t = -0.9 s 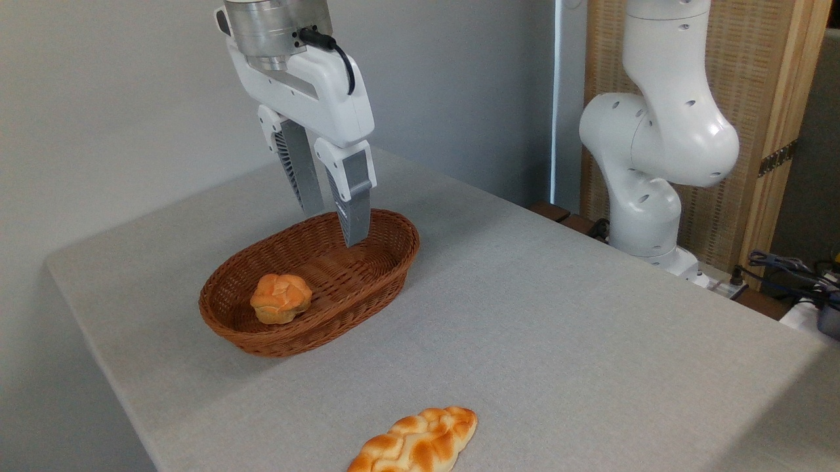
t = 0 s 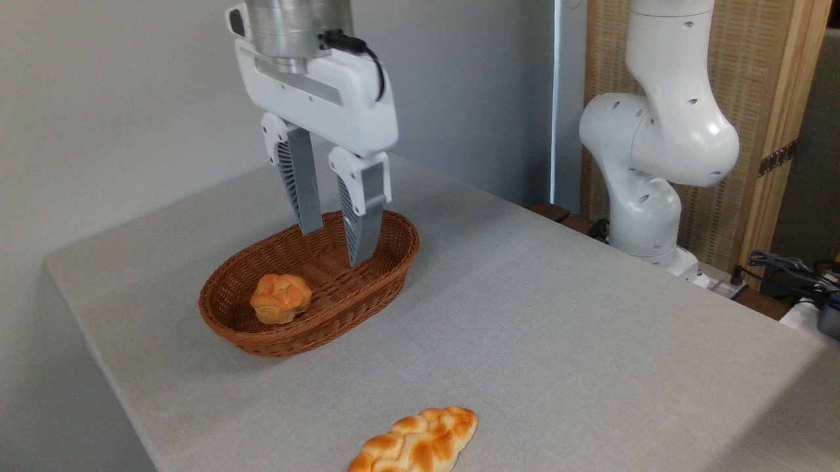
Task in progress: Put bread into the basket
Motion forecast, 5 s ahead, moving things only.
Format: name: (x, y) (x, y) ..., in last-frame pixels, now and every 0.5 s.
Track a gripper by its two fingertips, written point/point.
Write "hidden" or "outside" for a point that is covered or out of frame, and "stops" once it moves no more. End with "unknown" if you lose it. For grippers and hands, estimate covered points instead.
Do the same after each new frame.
long braided bread loaf: (408, 452) (408, 452) (408, 452) (408, 452) (408, 452) (406, 451) (402, 447) (368, 380) (325, 242) (333, 216) (339, 232)
white gripper with grey fingers: (310, 233)/(357, 265) (318, 300)/(371, 336) (369, 358)/(415, 405) (386, 400)/(428, 451) (390, 423)/(433, 466) (392, 433)/(432, 471) (391, 432)/(422, 470) (359, 364)/(385, 402) (320, 232)/(339, 259) (329, 216)/(344, 232) (335, 232)/(350, 249)

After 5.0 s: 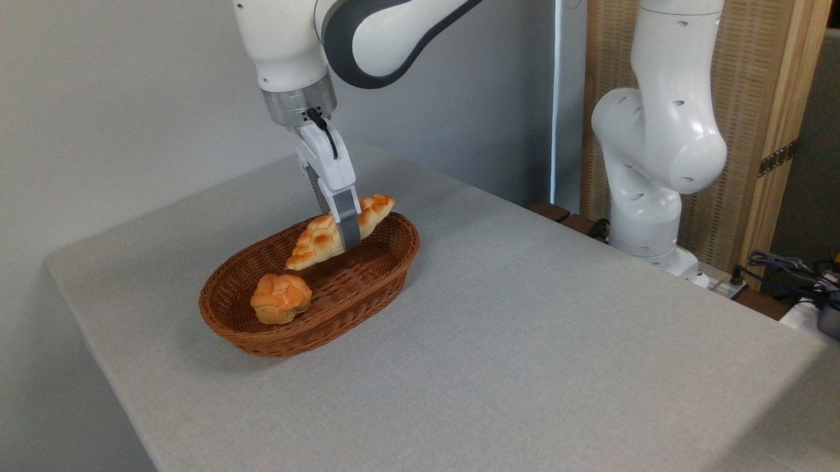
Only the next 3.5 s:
long braided bread loaf: (339, 232) (341, 239) (346, 254) stops
white gripper with grey fingers: (335, 232)/(350, 249) (335, 231)/(352, 252) (325, 219)/(345, 246) (296, 198)/(324, 227) (308, 187)/(353, 218) (311, 200)/(354, 231) (305, 212)/(350, 243) (300, 217)/(343, 247)

